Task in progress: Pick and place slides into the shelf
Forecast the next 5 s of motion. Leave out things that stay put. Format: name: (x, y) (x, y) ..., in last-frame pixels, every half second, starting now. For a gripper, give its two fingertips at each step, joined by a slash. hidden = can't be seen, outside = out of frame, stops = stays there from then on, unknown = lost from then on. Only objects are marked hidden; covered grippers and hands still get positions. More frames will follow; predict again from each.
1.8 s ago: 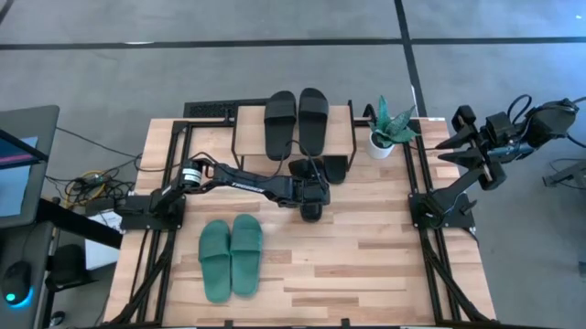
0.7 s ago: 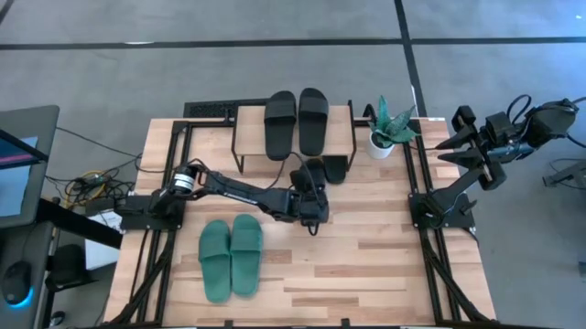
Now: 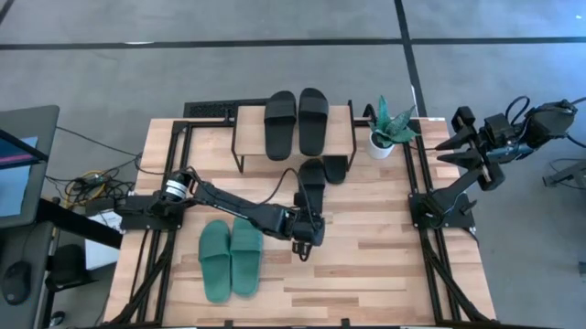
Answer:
black slide sandal: (311, 190) (311, 190) (311, 189) (311, 183) (310, 173) (309, 165) (309, 161) stops
robot's left gripper: (315, 222)/(315, 224) (312, 227)/(312, 227) (312, 225)/(312, 225) (313, 214)/(313, 214) (313, 201)/(313, 201) (311, 192)/(311, 192) (309, 187)/(309, 187) (304, 193)/(304, 193) (298, 179)/(298, 179) stops

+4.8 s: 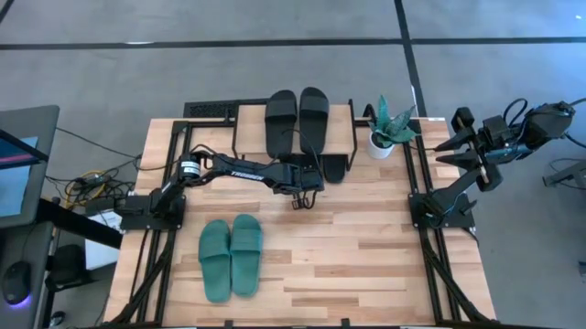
robot's left gripper: (301, 179)/(301, 179) (301, 187)/(301, 187) (299, 204)/(299, 204) (260, 221)/(260, 221) (231, 249)/(231, 249) (206, 256)/(206, 256) (207, 255)/(209, 260) (209, 251)/(212, 259) (234, 245)/(236, 253) (245, 249)/(246, 257) (245, 238)/(246, 244)
robot's right gripper: (434, 159)/(431, 152) (434, 159)/(431, 152) (434, 160)/(431, 152) (432, 161)/(429, 154) (395, 187)/(393, 179) (334, 204)/(335, 197) (300, 210)/(301, 203) (296, 212)/(297, 206) (301, 210)/(301, 202) (344, 201)/(343, 193) (365, 207)/(362, 198)

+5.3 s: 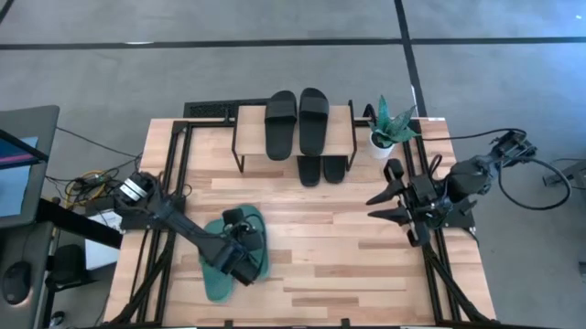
green slide sandal: (252, 243) (265, 221) (282, 202) (285, 199) stops
robot's left gripper: (251, 229)/(251, 229) (265, 208)/(265, 208) (284, 190)/(284, 190) (287, 185)/(287, 185) (293, 182)/(293, 182) (287, 182)/(288, 188) (287, 183)/(290, 192) (288, 186)/(290, 196) (289, 197)/(291, 207) (283, 224)/(283, 232) (283, 229)/(283, 232)

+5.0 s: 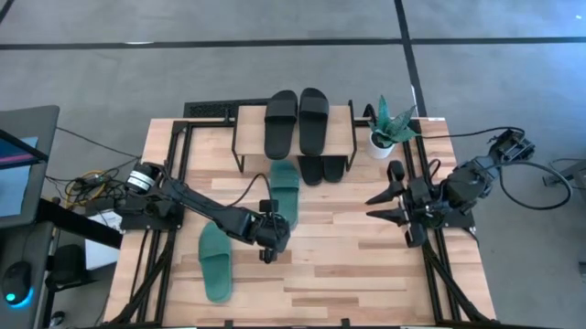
green slide sandal: (285, 195) (285, 195) (285, 195) (285, 195) (285, 193) (285, 190) (285, 189) (285, 189) (285, 189) (284, 185) (284, 179)
robot's left gripper: (283, 229)/(283, 232) (287, 231)/(286, 233) (291, 231)/(290, 234) (288, 228)/(288, 234) (285, 224)/(285, 230) (284, 219)/(284, 224) (283, 216)/(283, 221) (284, 212)/(283, 218) (285, 211)/(285, 217) stops

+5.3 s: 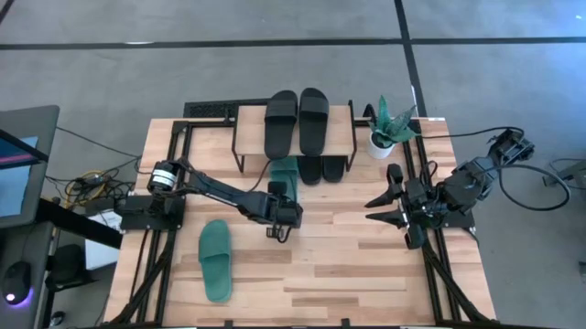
green slide sandal: (284, 179) (283, 173) (283, 166) (282, 161) (282, 159) (283, 159) (283, 159) stops
robot's left gripper: (285, 205)/(285, 211) (282, 200)/(282, 206) (282, 192)/(281, 197) (279, 183)/(277, 188) (282, 182)/(281, 187) (282, 187)/(282, 188) (285, 188)/(285, 189) (285, 181)/(285, 181) (290, 180)/(290, 180) (285, 185)/(284, 187) (288, 182)/(287, 185)

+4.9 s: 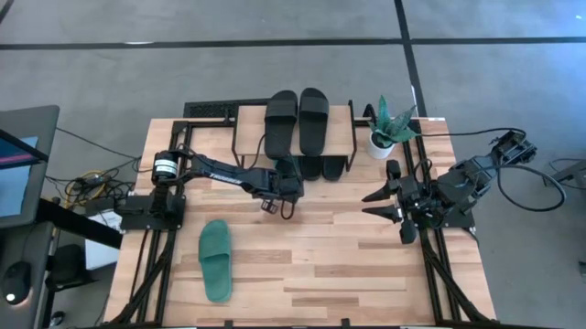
robot's left gripper: (287, 184)/(286, 187) (289, 182)/(288, 185) (289, 180)/(287, 188) (289, 182)/(287, 191) (293, 181)/(292, 191) (275, 193)/(276, 204) (249, 228)/(252, 239) (233, 260)/(237, 272) (211, 262)/(215, 272) (209, 253)/(213, 262) (209, 247)/(212, 252)
robot's right gripper: (362, 209)/(361, 201) (362, 209)/(361, 201) (362, 209)/(361, 201) (362, 209)/(361, 201) (362, 209)/(361, 201) (363, 212)/(362, 204) (362, 214)/(361, 207) (358, 221)/(356, 213) (352, 225)/(351, 218) stops

